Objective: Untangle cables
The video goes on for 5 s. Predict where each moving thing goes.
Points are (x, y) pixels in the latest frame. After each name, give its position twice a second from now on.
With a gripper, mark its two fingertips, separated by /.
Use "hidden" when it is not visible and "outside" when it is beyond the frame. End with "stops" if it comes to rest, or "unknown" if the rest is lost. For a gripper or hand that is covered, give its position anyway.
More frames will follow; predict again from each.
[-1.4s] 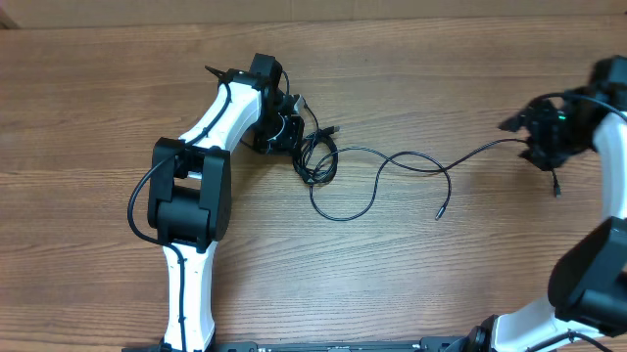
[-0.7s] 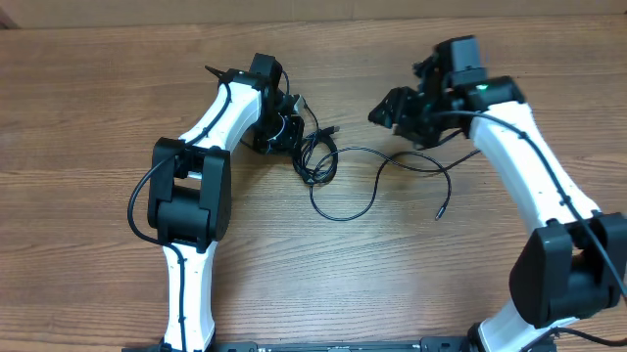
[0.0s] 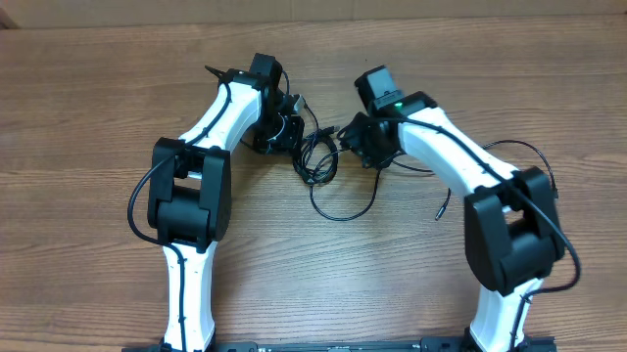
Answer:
long loose black cable: (419, 171) (421, 154) (422, 138) (423, 121) (442, 133) (460, 145) (478, 156) stops
robot's right gripper: (345, 147)/(363, 158) (349, 161)/(349, 161) (394, 101)/(394, 101) (493, 91)/(493, 91) (582, 64)/(582, 64) outside outside (496, 102)/(503, 112) (384, 140)/(398, 149) (340, 147)/(357, 159) (336, 153)/(351, 164)

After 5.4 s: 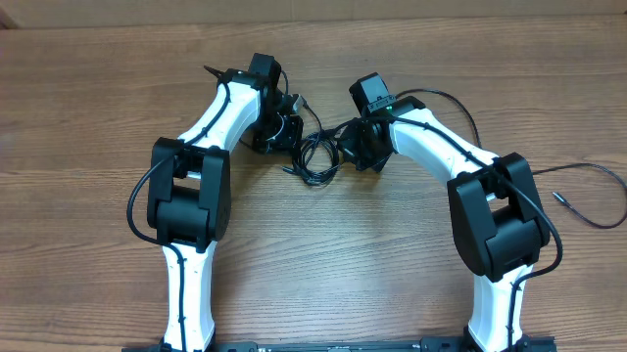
long loose black cable: (476, 154) (476, 151) (483, 147) (497, 135) (562, 132) (564, 133) (547, 119) (526, 99) (512, 107) (523, 118) (532, 122)
robot's right gripper: (349, 159)/(349, 159) (362, 140)/(362, 140) (367, 124)/(367, 124) (454, 133)/(454, 133) (576, 144)/(576, 144) (548, 144)/(548, 144) (505, 105)/(505, 105) (447, 53)/(447, 53) (449, 77)/(449, 77) (517, 120)/(517, 120) (539, 113)/(539, 113)

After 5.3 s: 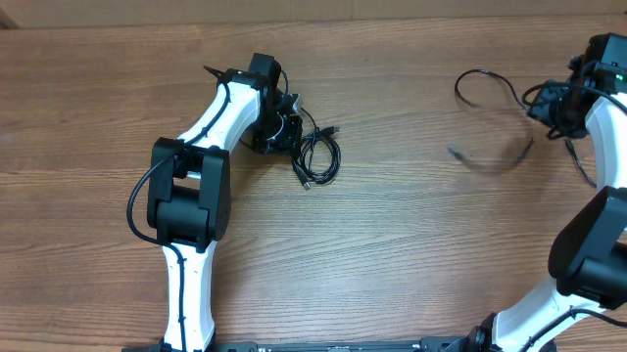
coiled knotted black cable: (315, 154) (315, 154) (315, 154) (315, 154) (315, 154) (315, 156) (311, 167) stops
robot's left gripper: (294, 152)/(298, 152) (294, 152)/(299, 152) (292, 156)/(299, 156) (291, 155)/(302, 155) (293, 153)/(298, 153) (293, 156)/(298, 156) (282, 167)/(291, 168) (273, 184)/(288, 182) (276, 186)/(290, 183) (281, 190)/(293, 188) (282, 192)/(293, 190)
robot's right gripper: (531, 110)/(556, 122) (490, 122)/(514, 135) (393, 133)/(418, 139) (337, 150)/(357, 151) (339, 151)/(359, 153) (339, 150)/(359, 152) (341, 147)/(362, 149) (340, 147)/(361, 149) (330, 156)/(351, 157) (329, 172)/(350, 171) (340, 168)/(355, 167)

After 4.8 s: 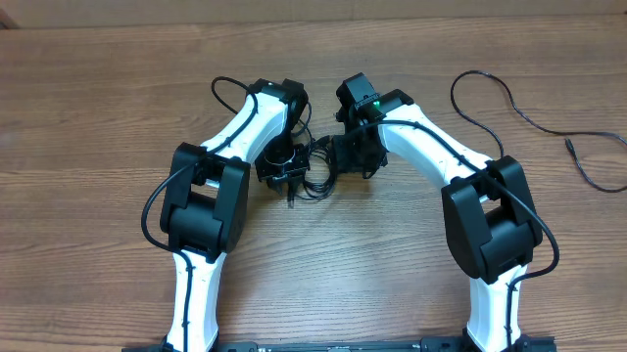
coiled knotted black cable: (313, 169) (314, 169) (302, 164) (289, 160) (289, 160) (288, 162) (286, 163) (258, 162) (247, 163) (263, 164) (267, 164)
robot's left gripper: (282, 192)/(292, 190) (282, 191)/(293, 188) (285, 187)/(285, 187) (266, 181)/(267, 181) (266, 181)/(267, 181) (251, 179)/(254, 179) (228, 179)/(241, 176) (181, 180)/(208, 171) (184, 176)/(211, 165) (217, 174)/(246, 168) (210, 176)/(239, 170)
robot's right gripper: (337, 170)/(352, 169) (341, 168)/(356, 166) (331, 168)/(347, 166) (330, 158)/(349, 158) (315, 157)/(333, 157) (312, 164)/(320, 163) (335, 167)/(335, 167) (392, 155)/(392, 155) (385, 152)/(391, 152) (337, 170)/(346, 167) (332, 171)/(343, 166)

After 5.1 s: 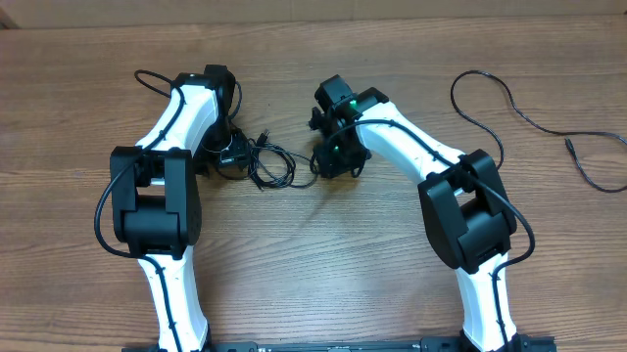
coiled knotted black cable: (267, 164) (257, 163) (256, 164) (263, 164) (274, 166) (285, 164) (304, 157) (299, 154) (326, 147) (404, 129) (318, 152)
robot's left gripper: (210, 176)/(239, 170) (205, 177)/(234, 171) (205, 177)/(234, 171) (204, 177)/(234, 171) (188, 183)/(218, 176) (173, 188)/(202, 177) (173, 189)/(200, 176) (161, 198)/(185, 179) (154, 203)/(175, 182) (96, 227)/(116, 204) (137, 194)/(162, 175)
robot's right gripper: (326, 174)/(337, 169) (290, 173)/(300, 169) (276, 165)/(287, 162) (288, 166)/(299, 162) (315, 173)/(326, 169) (340, 171)/(351, 168) (372, 154)/(382, 153) (374, 145)/(383, 145) (377, 137)/(385, 137) (461, 124)/(470, 126) (378, 134)/(388, 135)

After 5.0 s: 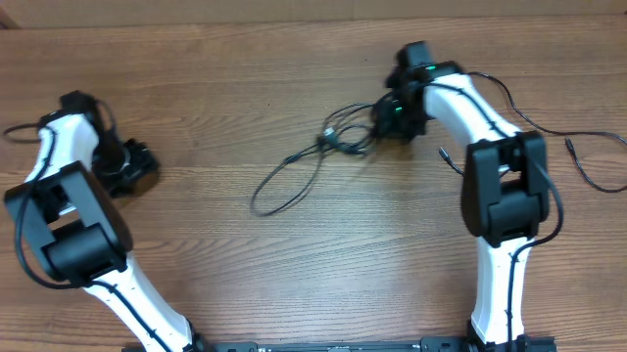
coiled knotted black cable: (318, 152) (292, 164) (292, 162) (280, 167) (278, 167) stops
robot's left gripper: (137, 194)/(162, 175) (208, 163)/(230, 155) (248, 154)/(266, 148) (265, 151)/(270, 150) (260, 153)/(260, 153) (261, 154)/(261, 154) (256, 152)/(265, 151) (252, 149)/(278, 144) (252, 149)/(280, 144) (252, 149)/(281, 144) (244, 149)/(276, 142)
robot's right gripper: (378, 134)/(388, 135) (339, 151)/(354, 150) (326, 148)/(334, 150) (310, 154)/(332, 158) (304, 141)/(327, 146) (290, 154)/(317, 156) (297, 148)/(328, 148) (297, 148)/(328, 148) (296, 146)/(327, 145) (293, 126)/(323, 128) (279, 147)/(311, 145)

